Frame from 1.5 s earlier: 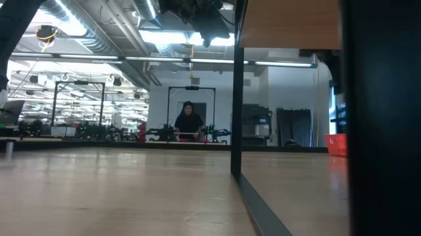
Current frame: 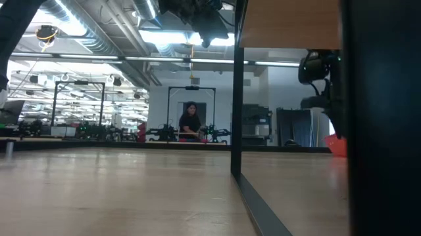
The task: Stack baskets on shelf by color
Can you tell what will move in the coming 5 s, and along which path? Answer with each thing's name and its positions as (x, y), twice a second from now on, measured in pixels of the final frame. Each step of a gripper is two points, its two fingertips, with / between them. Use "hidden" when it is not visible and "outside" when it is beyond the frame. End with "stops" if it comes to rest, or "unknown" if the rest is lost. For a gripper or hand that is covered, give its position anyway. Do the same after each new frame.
red plastic basket: (352, 146) (351, 146) (350, 146) (349, 146) (349, 146) (343, 129) (327, 83) hidden hidden hidden hidden
left gripper: (226, 38)/(229, 37) (226, 38)/(229, 37) (226, 38)/(229, 37) (226, 38)/(229, 37) (226, 38)/(229, 37) (224, 39)/(227, 38) (216, 44)/(219, 42) (205, 44)/(209, 42) (196, 40)/(200, 37) (186, 36)/(192, 32) outside
right gripper: (339, 138)/(354, 138) (336, 137)/(350, 138) (333, 136)/(346, 137) (332, 136)/(342, 137) (335, 138)/(339, 138) (335, 125)/(339, 123) (321, 72)/(324, 70) outside outside outside outside

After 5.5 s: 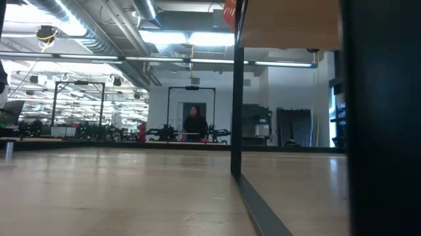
red plastic basket: (261, 21) (259, 23) (259, 23) (260, 22) (261, 21) (261, 21) (252, 31) (240, 16) hidden hidden hidden
left gripper: outside outside outside outside outside (230, 10)/(234, 8) (220, 22)/(223, 20) outside outside outside outside

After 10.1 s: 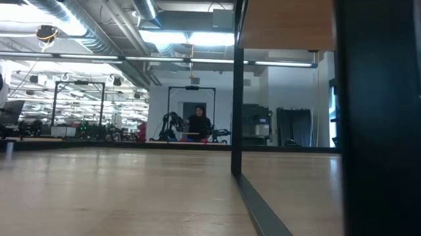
left gripper: outside outside outside (103, 26)/(103, 23) (109, 62)/(109, 59) (108, 77)/(109, 75) stops

